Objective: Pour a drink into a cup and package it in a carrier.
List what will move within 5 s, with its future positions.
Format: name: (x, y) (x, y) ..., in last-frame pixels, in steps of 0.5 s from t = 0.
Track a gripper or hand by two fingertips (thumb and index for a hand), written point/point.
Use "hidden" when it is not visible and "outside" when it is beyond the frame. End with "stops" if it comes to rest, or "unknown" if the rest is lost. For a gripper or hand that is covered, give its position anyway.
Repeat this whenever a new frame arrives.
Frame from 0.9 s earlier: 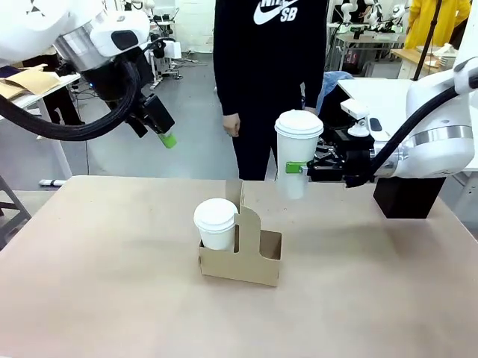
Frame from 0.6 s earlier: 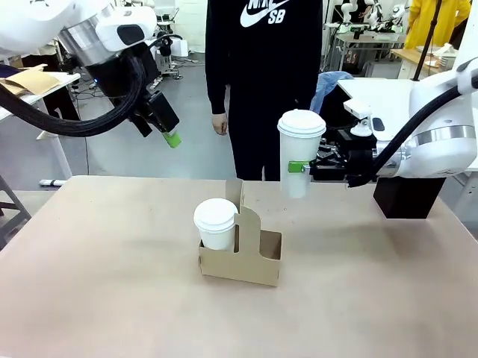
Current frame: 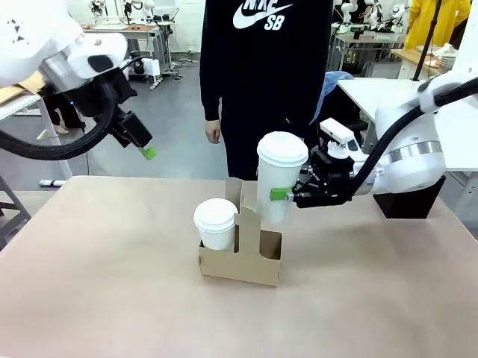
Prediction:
white lidded paper cup: (279, 176) (274, 196) (267, 210) (266, 219) (265, 227) (266, 232) stops
hand on the left: (217, 141)/(214, 143) (212, 157)/(209, 160) (202, 180)/(196, 183) (190, 185)/(185, 190) (188, 185)/(183, 189) (211, 184)/(206, 189) (223, 181)/(217, 185) (223, 179)/(217, 182) stops
hand on the right: outside (294, 163)/(298, 168) (285, 173)/(289, 177) (290, 180)/(294, 183) (286, 181)/(291, 186) (299, 180)/(303, 183) (306, 180)/(311, 183) stops
robot's left gripper: (149, 159)/(127, 145) (144, 168)/(126, 153) stops
robot's right gripper: (254, 175)/(267, 195) (249, 195)/(265, 214) (244, 207)/(259, 225) (243, 218)/(257, 235) (243, 227)/(258, 244) (244, 224)/(263, 246) (261, 217)/(280, 239) (302, 201)/(314, 223) (371, 195)/(367, 208) (391, 193)/(380, 203) (391, 193)/(381, 202)

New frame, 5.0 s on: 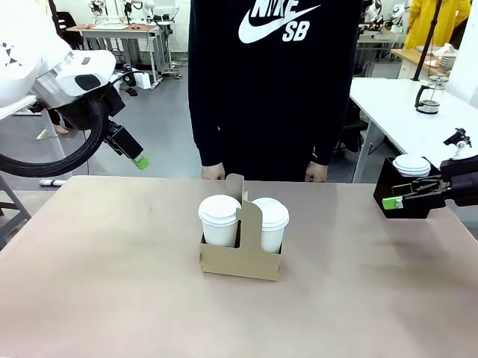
white lidded paper cup: (267, 233) (267, 233) (266, 228) (261, 202) (289, 162) (339, 114) hidden hidden hidden hidden hidden
white lidded paper cup: (220, 227) (220, 227) (220, 223) (219, 202) (268, 166) (350, 120) (388, 110) (426, 100) (437, 99) stops
brown cardboard cup carrier: (241, 238) (241, 238) (241, 234) (237, 212) (277, 174) (345, 125) (392, 114) (438, 103) (444, 101) stops
hand on the left: (224, 178)/(218, 181) (241, 187)/(226, 195) (254, 190)/(233, 201) (252, 166)/(242, 173) (290, 129)/(285, 135) (354, 84)/(352, 89) (404, 79)/(405, 81) (455, 73)/(459, 73) (463, 74)/(468, 74) (435, 74)/(433, 82) (371, 128)/(368, 133)
hand on the right: (306, 180)/(311, 183) (308, 179)/(313, 182) (308, 178)/(312, 181) (301, 171)/(304, 174) outside outside outside outside outside outside outside

